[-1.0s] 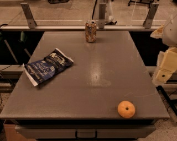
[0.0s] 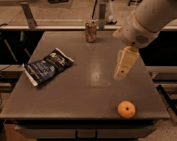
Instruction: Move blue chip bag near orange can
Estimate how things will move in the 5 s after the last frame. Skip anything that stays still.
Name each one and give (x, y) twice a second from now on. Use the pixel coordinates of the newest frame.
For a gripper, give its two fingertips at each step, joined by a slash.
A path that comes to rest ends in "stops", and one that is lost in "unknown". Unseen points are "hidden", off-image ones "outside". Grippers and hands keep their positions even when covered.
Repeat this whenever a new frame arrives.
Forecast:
blue chip bag: (48, 67) (48, 67) (48, 67) (48, 67) (48, 67) (48, 67) (48, 67) (48, 67) (48, 67) (49, 58) (49, 53)
robot gripper with yellow fingers: (118, 79)/(116, 73) (95, 77)/(93, 71) (91, 76)/(90, 71) (67, 74)/(66, 69) (53, 75)/(54, 69) (45, 77)/(46, 69) (37, 78)/(39, 70) (39, 74)/(40, 68) (40, 69)/(41, 66) (41, 59)/(42, 56) (41, 53)/(43, 50)

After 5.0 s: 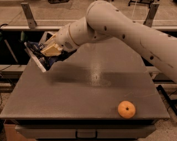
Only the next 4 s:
blue chip bag: (49, 53) (71, 51) (91, 48) (99, 47) (105, 45) (106, 44) (105, 45) (104, 47) (103, 48)
robot gripper with yellow fingers: (41, 53)/(43, 50) (63, 51)/(64, 48) (83, 48)/(84, 46) (91, 47)/(91, 44) (97, 45)/(98, 42) (97, 45)/(98, 42) (98, 45)/(99, 41) (98, 46)/(100, 40) (99, 46)/(101, 38)

